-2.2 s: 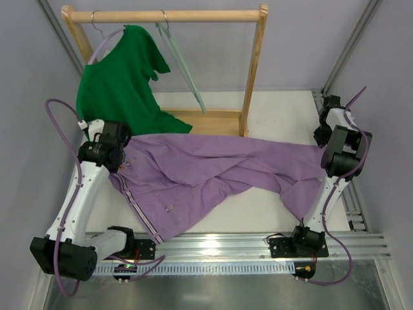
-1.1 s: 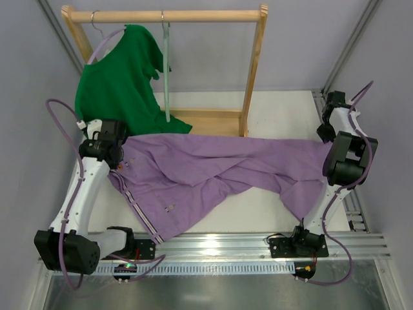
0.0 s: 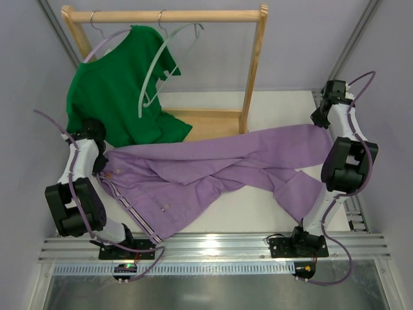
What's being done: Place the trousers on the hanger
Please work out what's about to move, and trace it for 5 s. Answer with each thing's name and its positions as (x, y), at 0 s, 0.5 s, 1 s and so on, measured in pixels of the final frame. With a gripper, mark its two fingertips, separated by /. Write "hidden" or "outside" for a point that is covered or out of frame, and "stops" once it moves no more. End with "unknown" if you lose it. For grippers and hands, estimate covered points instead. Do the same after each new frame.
purple trousers: (205, 173) (205, 174) (205, 174) (205, 174) (205, 174) (205, 174) (204, 175) (200, 176) (199, 176) (196, 177) (193, 178)
robot's left gripper: (95, 175)/(95, 175) (89, 178)/(104, 164) (124, 182)/(139, 170) (132, 203)/(144, 192) (134, 205)/(139, 201) (128, 205)/(129, 204) (117, 204)/(117, 204) (109, 196)/(114, 188) (128, 209)/(130, 206) (115, 203)/(117, 201) (102, 190)/(107, 182)
robot's right gripper: (316, 125)/(316, 125) (304, 124)/(311, 131) (289, 126)/(300, 133) (283, 135)/(295, 141) (283, 134)/(295, 140) (285, 133)/(297, 139) (284, 134)/(296, 140) (283, 134)/(295, 141) (283, 134)/(295, 141) (283, 134)/(295, 141) (277, 139)/(289, 145)

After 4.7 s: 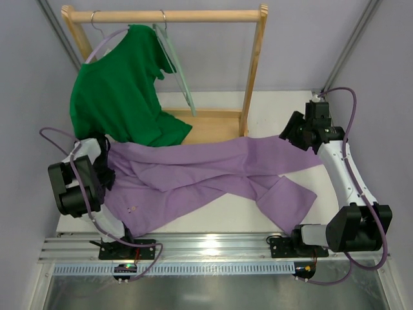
robot's left gripper: (104, 195)/(109, 190) (120, 209)/(121, 206) (115, 207)/(116, 207) (105, 197)/(108, 194) (118, 202)/(121, 197) (125, 205)/(129, 199) (125, 204)/(128, 199) (119, 205)/(123, 200) (102, 206)/(110, 196) (100, 211)/(106, 197) (104, 217)/(105, 216)
robot's right gripper: (280, 137)/(292, 143) (276, 138)/(288, 144) (280, 138)/(291, 146) (289, 167)/(295, 178) (287, 178)/(293, 190) (266, 186)/(276, 194) (276, 194)/(276, 194) (324, 178)/(324, 178) (351, 182)/(351, 182) (347, 166)/(347, 166) (346, 163)/(346, 163)

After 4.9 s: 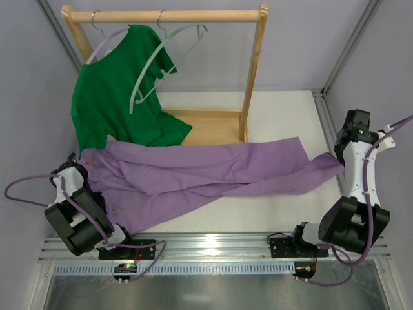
robot's left gripper: (104, 218)/(105, 215) (100, 213)/(100, 212) (96, 196)/(98, 192) (92, 211)/(98, 196) (102, 230)/(105, 213) (105, 233)/(105, 218) (104, 225)/(104, 225) (95, 207)/(95, 207) (85, 211)/(90, 193) (101, 229)/(103, 213) (104, 222)/(104, 222)
robot's right gripper: (345, 162)/(345, 162) (353, 168)/(353, 168) (338, 159)/(338, 159) (332, 154)/(332, 154) (330, 154)/(330, 154) (330, 153)/(330, 153) (331, 154)/(331, 154) (334, 152)/(334, 152) (332, 152)/(332, 152) stops

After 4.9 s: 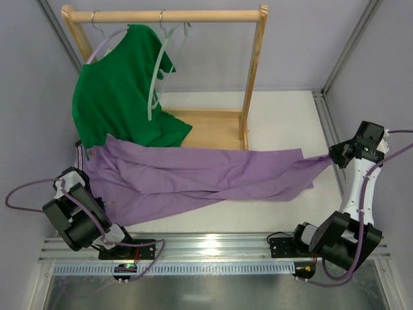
purple trousers: (187, 178) (187, 180) (187, 181) (190, 181) (192, 182) (192, 182) (193, 182) stops
robot's left gripper: (104, 222)/(104, 222) (85, 214)/(87, 201) (94, 230)/(95, 214) (98, 227)/(98, 227) (77, 207)/(78, 205) (98, 229)/(100, 210) (99, 224)/(100, 224) (98, 220)/(98, 220) (94, 206)/(94, 206) (92, 201)/(95, 189) (91, 204)/(95, 186)
robot's right gripper: (331, 154)/(331, 154) (338, 151)/(338, 151) (336, 153)/(336, 153) (339, 158)/(339, 158) (351, 164)/(351, 164) (340, 168)/(341, 168) (334, 160)/(338, 169) (335, 164)/(341, 178) (321, 186)/(326, 196) (337, 196)/(340, 208) (335, 204)/(338, 215)

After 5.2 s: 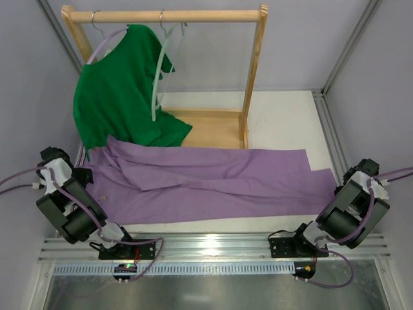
robot's left gripper: (86, 205)/(91, 184) (82, 224)/(85, 204) (88, 233)/(89, 213) (89, 217)/(89, 217) (82, 208)/(82, 208) (83, 200)/(83, 200) (88, 199)/(88, 199) (88, 194)/(88, 194) (83, 190)/(83, 190) (83, 192)/(83, 192) (79, 192)/(79, 191)
robot's right gripper: (338, 205)/(339, 207) (338, 203)/(338, 203) (336, 199)/(336, 199) (336, 199)/(336, 199) (354, 190)/(354, 190) (337, 193)/(339, 201) (329, 202)/(334, 215) (335, 207)/(335, 207) (337, 205)/(337, 205) (353, 202)/(353, 202) (340, 196)/(342, 202)

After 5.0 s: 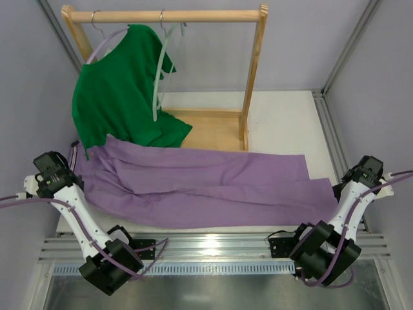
robot's left gripper: (80, 192)/(80, 192) (86, 193)/(86, 192) (85, 191)/(85, 191) (85, 190)/(85, 190) (84, 192)/(84, 192) (82, 194)/(82, 194) (85, 197)/(85, 197) (87, 194)/(87, 194) stops
robot's right gripper: (338, 198)/(340, 205) (325, 209)/(329, 220) (310, 157)/(321, 168) (297, 163)/(307, 170) (310, 160)/(310, 160) (313, 160)/(313, 160) (315, 163)/(325, 172) (323, 201)/(329, 214) (317, 195)/(323, 207) (316, 184)/(323, 196) (321, 181)/(330, 195)

